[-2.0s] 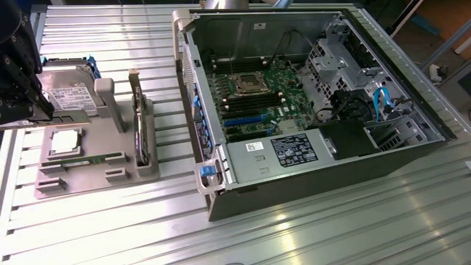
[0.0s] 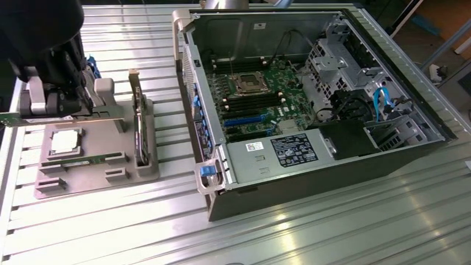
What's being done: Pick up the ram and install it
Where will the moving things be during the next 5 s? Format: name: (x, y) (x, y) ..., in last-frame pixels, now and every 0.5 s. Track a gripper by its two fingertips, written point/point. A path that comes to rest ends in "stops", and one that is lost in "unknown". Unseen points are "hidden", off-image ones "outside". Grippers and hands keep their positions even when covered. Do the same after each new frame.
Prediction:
green RAM stick: (60, 116) (83, 113) (98, 111) (112, 110) (127, 108) (145, 106) (160, 104) (173, 103) (188, 101) (201, 100) (214, 98)
gripper: (89, 106)/(89, 107) (105, 104)/(105, 106) (120, 102)/(120, 104) (135, 101)/(135, 102) (149, 99)/(149, 101) (162, 98)/(162, 99) (180, 96)/(180, 97) (193, 94)/(193, 96) (207, 93)/(208, 94) (219, 91)/(220, 93) (231, 90)/(231, 91)

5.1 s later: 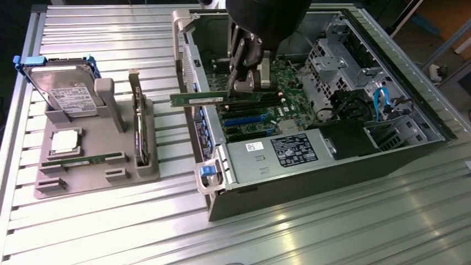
green RAM stick: (216, 98) (231, 96) (244, 94) (258, 93) (273, 91) (284, 89) (291, 89) (291, 89) (288, 83) (285, 77) (280, 71)
gripper: (233, 90)/(234, 91) (247, 88)/(247, 89) (261, 87)/(261, 88) (275, 85)/(275, 86) (289, 84)/(289, 85) (301, 82)/(302, 83) (307, 82)/(307, 83) (307, 82)/(307, 83) (305, 79)/(305, 80) (300, 70)/(300, 71) (296, 64)/(297, 65)

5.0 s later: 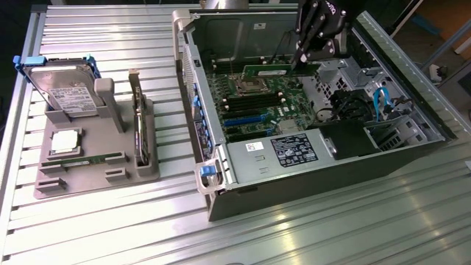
green RAM stick: (280, 71) (277, 64) (274, 57) (271, 51) (270, 50) (269, 49) (268, 47) (267, 46) (265, 43) (264, 40) (263, 39)
gripper: (296, 64)/(297, 65) (292, 57)/(293, 58) (287, 48)/(287, 49) (284, 43)/(284, 44) (281, 39)/(282, 40) (281, 39)/(282, 40) (281, 39)/(282, 40) (281, 39)/(281, 39) (280, 36)/(280, 37) (278, 34)/(279, 34) (278, 32)/(278, 33)

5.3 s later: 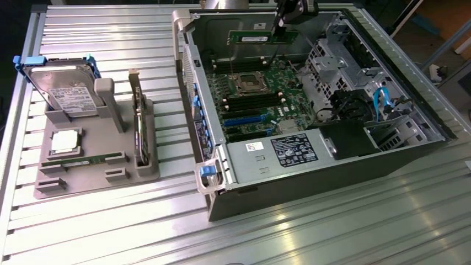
green RAM stick: (263, 38) (263, 39) (263, 41) (263, 43) (262, 46) (262, 49) (261, 52) (260, 56) (259, 60) (258, 64) (257, 68)
gripper: (277, 31)/(277, 32) (276, 30)/(277, 31) (276, 33)/(277, 34) (277, 36)/(277, 37) (276, 39)/(277, 40) (276, 42)/(276, 42) (275, 45)/(275, 46) (273, 49)/(274, 50) (272, 53)/(272, 53) (270, 57)/(271, 58) (269, 61)/(270, 61)

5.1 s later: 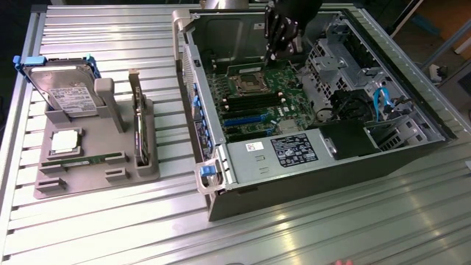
green RAM stick: (257, 68) (256, 72) (256, 75) (255, 79) (254, 84) (254, 86) stops
gripper: (269, 61)/(269, 62) (268, 66)/(268, 67) (267, 69)/(268, 70) (266, 73)/(266, 74) (265, 77)/(265, 78) (264, 80)/(264, 81) stops

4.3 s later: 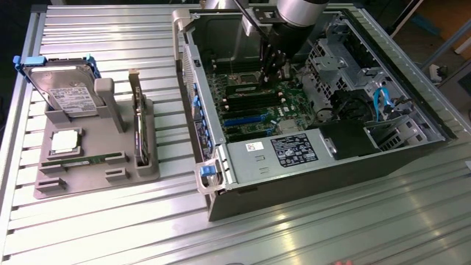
green RAM stick: (252, 88) (254, 88) (256, 88) (256, 89) (257, 90) (258, 91) (258, 92) (258, 93) stops
gripper: (264, 82)/(264, 83) (265, 82)/(265, 83) (267, 82)/(268, 82) (268, 82)/(268, 83) (269, 83)/(269, 84) (270, 84)/(270, 85) (270, 85)/(270, 86) (270, 86)/(270, 86) (270, 88)/(270, 88) stops

